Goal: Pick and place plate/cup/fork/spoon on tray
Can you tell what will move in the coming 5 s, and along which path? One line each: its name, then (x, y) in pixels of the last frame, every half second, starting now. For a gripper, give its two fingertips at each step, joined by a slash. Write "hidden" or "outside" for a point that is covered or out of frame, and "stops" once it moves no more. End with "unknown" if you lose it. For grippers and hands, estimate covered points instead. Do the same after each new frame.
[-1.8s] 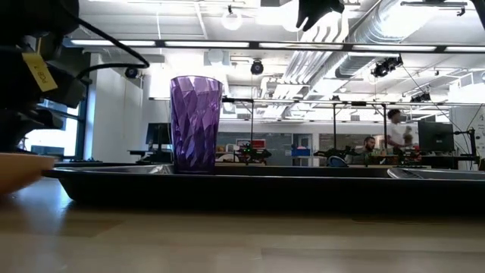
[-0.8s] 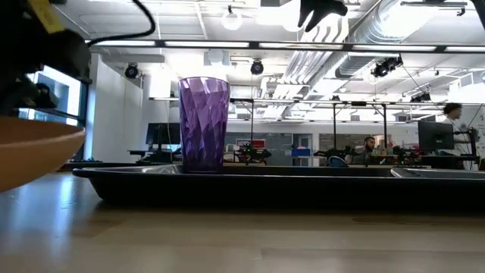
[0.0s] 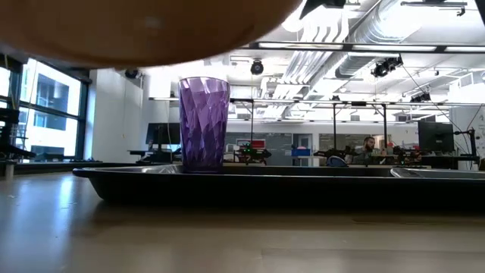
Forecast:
orange plate: (136, 11) (208, 4) (277, 25) (346, 46) (328, 82) (322, 108) (330, 133) (326, 142) (324, 153) (323, 166) (323, 168)
robot's left gripper: (120, 68)/(120, 68) (199, 49)/(199, 49) (250, 82)/(250, 82) (267, 79)/(267, 79) (268, 71)/(268, 71) (283, 86)/(283, 86) (285, 110)/(285, 110) (283, 119)/(283, 119) (282, 120)/(282, 120) (282, 120)/(283, 119) (281, 116)/(283, 115)

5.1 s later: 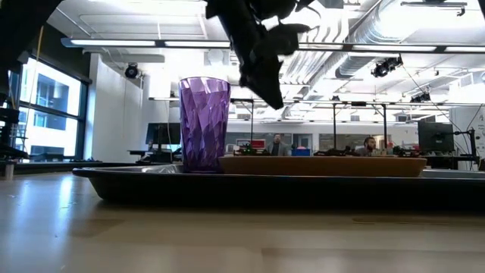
robot's left gripper: (279, 109)/(281, 108) (271, 70)/(273, 68) (245, 27)/(247, 24) (203, 36)/(206, 33) (179, 60)/(182, 57) (179, 67)/(183, 63) (186, 83)/(192, 78) (187, 98)/(194, 94) (188, 98)/(192, 96) stops
robot's right gripper: (288, 6)/(295, 12) outside outside/(324, 1) (320, 31)/(323, 35) (306, 46)/(310, 53) (304, 48)/(309, 54) (299, 46)/(304, 53) stops

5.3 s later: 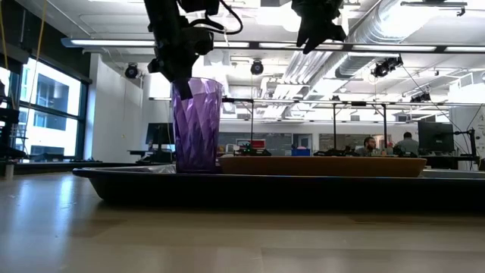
orange plate: (323, 168) (323, 168) (323, 168) (323, 168) (323, 168) (323, 168) (323, 168) (323, 168) (318, 168) (305, 168) (303, 168)
robot's left gripper: (188, 99)/(189, 98) (194, 92)/(194, 91) (201, 76)/(202, 75) (192, 51)/(193, 51) (173, 58)/(174, 57) (171, 73)/(172, 72) stops
robot's right gripper: (298, 47)/(304, 54) (297, 47)/(303, 53) (298, 47)/(303, 53) (314, 43)/(320, 49) (351, 60)/(357, 67) (395, 75)/(401, 83) (455, 105)/(457, 114) (449, 154)/(453, 158) (433, 169)/(438, 170) (409, 166)/(416, 169) (414, 155)/(423, 159)

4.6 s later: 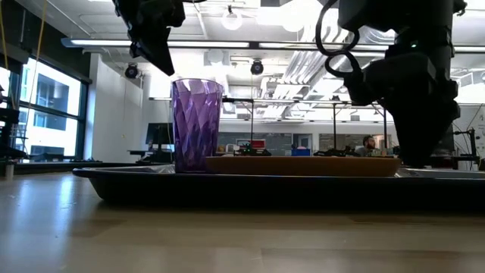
robot's left gripper: (172, 75)/(173, 74) (173, 75)/(173, 74) (173, 78)/(174, 77) (170, 69)/(170, 68) (169, 62)/(169, 61) (163, 66)/(164, 65) stops
robot's right gripper: (408, 166)/(415, 169) (407, 139)/(417, 144) (345, 101)/(356, 105) (297, 87)/(310, 93) (265, 46)/(273, 55) (269, 55)/(278, 60) (256, 104)/(267, 109) (245, 132)/(258, 136) (244, 157)/(258, 159) (244, 174)/(258, 175) (244, 175)/(256, 176)

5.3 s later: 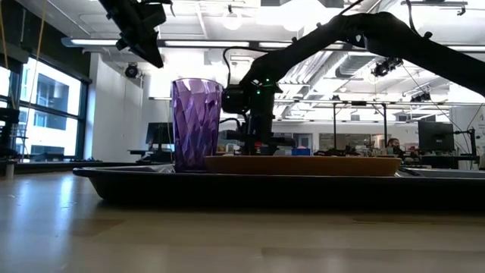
fork with pink handle: hidden hidden hidden (263, 119) (298, 100) (333, 80) (366, 68) (390, 84) (410, 110) (421, 129) (429, 148)
robot's right gripper: (250, 175)/(257, 176) (255, 175)/(256, 175) (254, 160)/(255, 161) (259, 121)/(260, 121) (284, 88)/(286, 88) (312, 61)/(314, 61) (362, 68)/(364, 68) (381, 86)/(384, 87) (396, 114)/(399, 115) (406, 136)/(410, 137) (409, 145)/(413, 146)

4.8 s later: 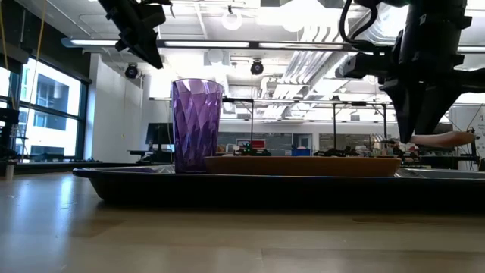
fork with pink handle: (428, 140) (430, 159) (434, 163) (435, 176) (432, 177) (433, 177) (433, 177) hidden hidden hidden hidden
robot's right gripper: (408, 144)/(411, 145) (408, 162)/(412, 163) (414, 167)/(417, 168) (414, 180)/(418, 180) (409, 181)/(413, 181) (414, 182)/(420, 183) (416, 182)/(423, 183) (415, 182)/(428, 184) (423, 165)/(436, 166) (439, 174)/(452, 174) (444, 183)/(458, 183)

